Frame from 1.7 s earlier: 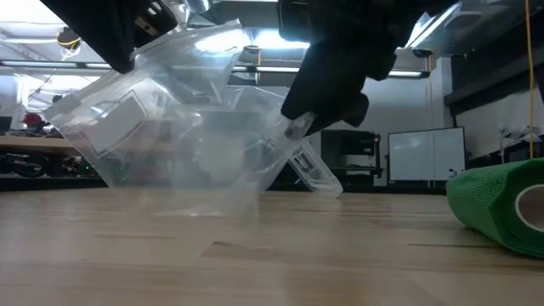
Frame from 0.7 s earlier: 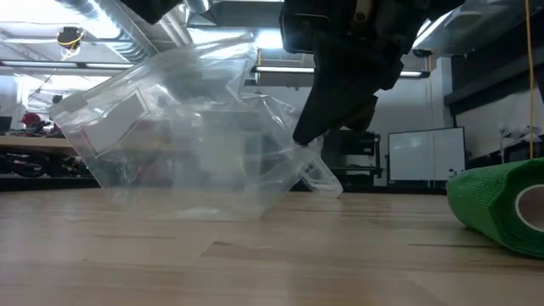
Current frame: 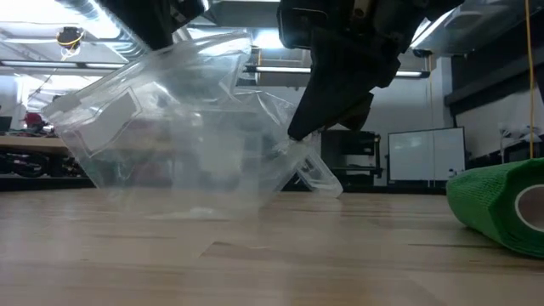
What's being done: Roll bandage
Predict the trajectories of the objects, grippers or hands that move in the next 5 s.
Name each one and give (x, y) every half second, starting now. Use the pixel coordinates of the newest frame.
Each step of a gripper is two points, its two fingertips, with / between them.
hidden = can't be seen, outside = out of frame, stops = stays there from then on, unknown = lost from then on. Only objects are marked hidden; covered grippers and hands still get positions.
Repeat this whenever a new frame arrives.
clear plastic zipper bag: (177, 131) (159, 138) (144, 146) (139, 155) (135, 165) (137, 172) (162, 167) (159, 146) (140, 134) (127, 141) (115, 148)
robot's left gripper: (169, 56)/(169, 56) (176, 83)/(175, 83) (209, 138)/(209, 138) (191, 199)/(191, 199) (157, 234)/(157, 234) (138, 216)/(138, 216) (174, 212)/(174, 212) (190, 136)/(190, 136) (174, 130)/(174, 130) (156, 128)/(156, 128) (160, 118)/(160, 118)
robot's right gripper: (294, 140)/(294, 140) (285, 134)/(285, 134) (272, 122)/(272, 122) (268, 120)/(268, 120) (278, 123)/(278, 127) (286, 125)/(289, 144) (283, 85)/(281, 119) (285, 131)/(288, 146) (288, 137)/(291, 150) (263, 123)/(267, 132) (239, 114)/(242, 123)

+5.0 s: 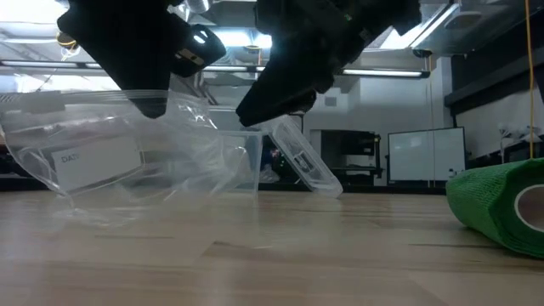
clear plastic zipper bag: (115, 148) (111, 149) (108, 150) (105, 151) (105, 151) (109, 151) (113, 157) (115, 160) (113, 162) (105, 160) (106, 131)
robot's left gripper: (160, 118)/(160, 118) (159, 118)/(159, 118) (160, 117)/(160, 117) (160, 117)/(160, 117) (157, 122)/(157, 122) (159, 122)/(159, 122) (166, 118)/(166, 118) (150, 126)/(150, 126) (112, 152)/(112, 152) (112, 120)/(112, 120) (124, 116)/(124, 116)
robot's right gripper: (239, 114)/(242, 123) (227, 94)/(225, 107) (216, 132)/(215, 139) (216, 113)/(210, 125) (203, 93)/(199, 107) (216, 87)/(206, 105) (216, 120)/(211, 128) (218, 136)/(217, 137) (208, 118)/(208, 118) (215, 143)/(214, 143) (179, 71)/(179, 72)

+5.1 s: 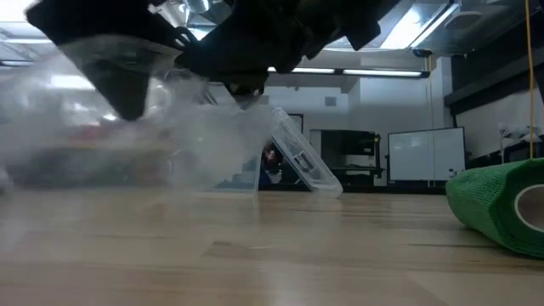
clear plastic zipper bag: (115, 123) (198, 119) (198, 130) (197, 141) (190, 149) (182, 157) (188, 159) (215, 154) (242, 148) (239, 144) (235, 140)
robot's left gripper: (139, 120)/(139, 120) (180, 130)/(180, 130) (204, 107)/(204, 107) (196, 101)/(196, 101) (193, 47)/(193, 47) (182, 30)/(180, 28) outside outside (198, 78)/(193, 72) (199, 100)/(192, 98) (197, 99)/(196, 99)
robot's right gripper: (179, 66)/(179, 67) (193, 51)/(193, 52) (192, 77)/(192, 78) (203, 107)/(203, 107) (208, 116)/(208, 117) (209, 117)/(209, 117) (229, 124)/(229, 124) (266, 106)/(266, 107) (280, 93)/(280, 94) (271, 79)/(270, 80) (270, 78)/(270, 79)

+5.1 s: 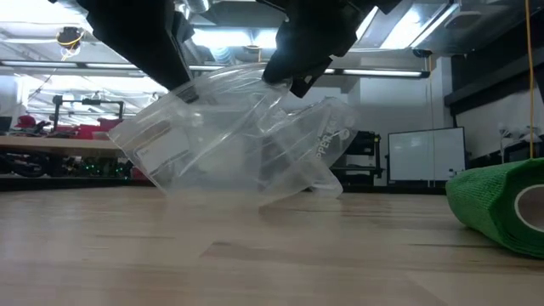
clear plastic zipper bag: (235, 139) (203, 143) (195, 143) (230, 135) (247, 127) (243, 112) (226, 108) (172, 81) (148, 59) (139, 49) (133, 50)
robot's left gripper: (195, 100)/(195, 100) (120, 125)/(120, 125) (162, 110)/(162, 110) (201, 89)/(201, 89) (215, 82)/(215, 82) (224, 60)/(224, 60) (224, 59)/(224, 59) (210, 52)/(210, 52) (226, 34)/(226, 34) (214, 26)/(214, 26) (216, 23)/(216, 23)
robot's right gripper: (269, 78)/(269, 79) (223, 43)/(222, 56) outside/(203, 9) (215, 24)/(214, 37) (223, 35)/(222, 39) (237, 43)/(236, 46) (249, 71)/(248, 74) (246, 91)/(246, 92) (230, 72)/(230, 74) (226, 59)/(227, 72) (206, 22)/(213, 53)

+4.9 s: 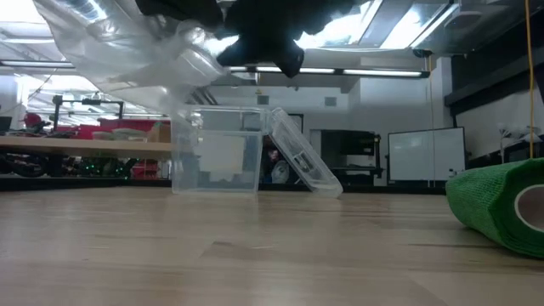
clear plastic zipper bag: (132, 47) (139, 65) (127, 53) (114, 41) (102, 30) (114, 27) (125, 24) (133, 16) stops
robot's left gripper: (216, 23)/(216, 23) (210, 20)/(210, 20) outside outside outside outside outside outside outside stops
robot's right gripper: (214, 35)/(219, 62) (221, 42)/(233, 76) (216, 7)/(226, 51) outside/(229, 23) outside outside outside outside outside outside outside

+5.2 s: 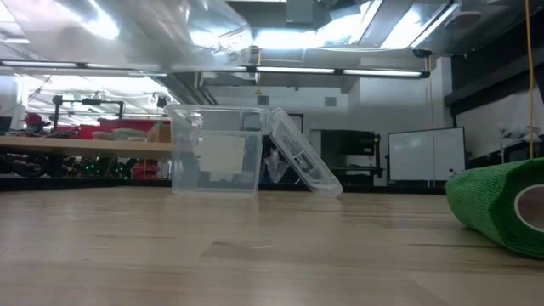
clear plastic zipper bag: (129, 17) (139, 12) (149, 7) (156, 4) hidden hidden hidden hidden hidden (102, 2) (110, 28)
robot's right gripper: outside outside outside outside outside outside outside outside outside outside (243, 9)/(242, 10)

